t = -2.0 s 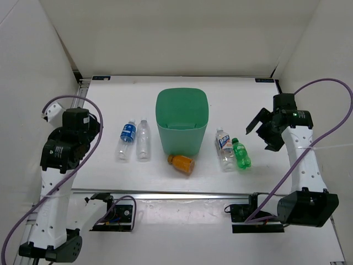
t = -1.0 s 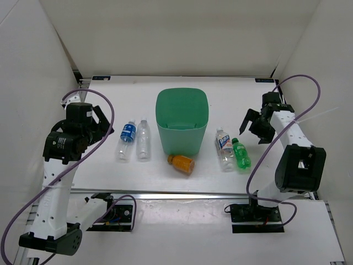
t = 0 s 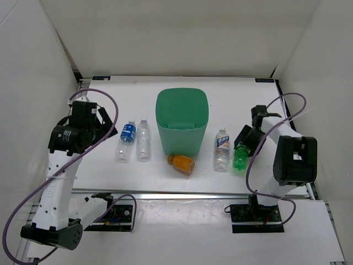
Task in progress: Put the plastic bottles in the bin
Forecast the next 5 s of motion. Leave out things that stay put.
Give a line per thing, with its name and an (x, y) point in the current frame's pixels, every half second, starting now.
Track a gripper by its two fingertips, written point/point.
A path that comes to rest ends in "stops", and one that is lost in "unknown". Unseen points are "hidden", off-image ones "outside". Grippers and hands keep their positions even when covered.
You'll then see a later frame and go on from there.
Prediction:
green plastic bottle: (241, 156) (234, 87) (183, 88) hidden hidden (181, 129) (181, 129) (181, 129) (182, 129) stops
clear bottle with white, blue and orange label: (222, 150) (222, 150) (222, 150) (222, 150) (222, 150) (222, 150) (233, 103) (206, 59) (184, 95) (172, 116) (171, 119)
robot's left gripper: (93, 141)/(113, 131) (95, 139)/(115, 130) (94, 133)/(114, 125) (88, 137)/(109, 128) (91, 141)/(111, 132) (93, 147)/(113, 138) (91, 149)/(111, 140) (93, 149)/(113, 140) (87, 147)/(107, 137) (108, 133)/(126, 126) (114, 133)/(131, 127)
robot's right gripper: (236, 149)/(247, 156) (230, 77)/(241, 83) (173, 85)/(186, 85) (213, 70)/(234, 77) (227, 140)/(243, 149) (212, 146)/(228, 153) (225, 113)/(236, 118) (191, 61)/(202, 62) (177, 89)/(197, 86) (200, 107)/(220, 107) (199, 125)/(217, 122)

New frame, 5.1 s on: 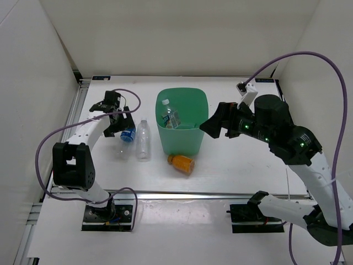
clear bottle with blue label: (126, 141) (127, 141) (118, 121) (157, 65) (185, 77) (185, 114) (180, 131) stops
robot's left gripper: (114, 135)/(131, 130) (120, 143)/(135, 139) (113, 133)/(126, 127) (141, 51)/(155, 45) (185, 86)/(200, 84) (150, 87)/(170, 85) (108, 125)/(129, 118) (102, 134)/(123, 125) (102, 136)/(123, 128) stops
robot's right gripper: (201, 125)/(218, 123) (205, 126)/(222, 123) (200, 118)/(217, 116) (201, 119)/(218, 119) (209, 117)/(227, 118) (202, 142)/(220, 134) (189, 179)/(201, 161) (184, 176)/(195, 161) (187, 171)/(198, 157) (181, 167)/(192, 154) (179, 168)/(188, 158)

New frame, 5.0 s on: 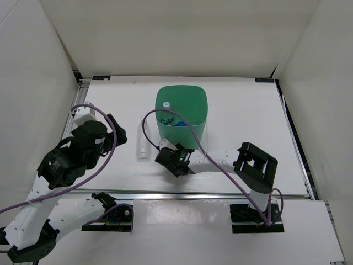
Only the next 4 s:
small orange bottle: hidden hidden (168, 141) (188, 129) (194, 126) stops
clear unlabelled bottle: (143, 140) (143, 140) (143, 140) (143, 140) (143, 140) (143, 139) (133, 130) (146, 76) (188, 91)
robot's left gripper: (103, 139)/(124, 130) (97, 137)/(118, 127) (98, 128)/(119, 117) (115, 123)/(135, 115) (132, 137)/(148, 132) (136, 142)/(152, 139) (130, 143)/(142, 140) (141, 59)/(154, 55) (181, 88)/(199, 88)
robot's right gripper: (179, 168)/(188, 158) (164, 171)/(174, 159) (184, 90)/(201, 85) (187, 98)/(209, 90) (199, 106)/(222, 98) (206, 113)/(228, 104) (202, 110)/(224, 101) (205, 103)/(227, 99) (220, 100)/(243, 101)

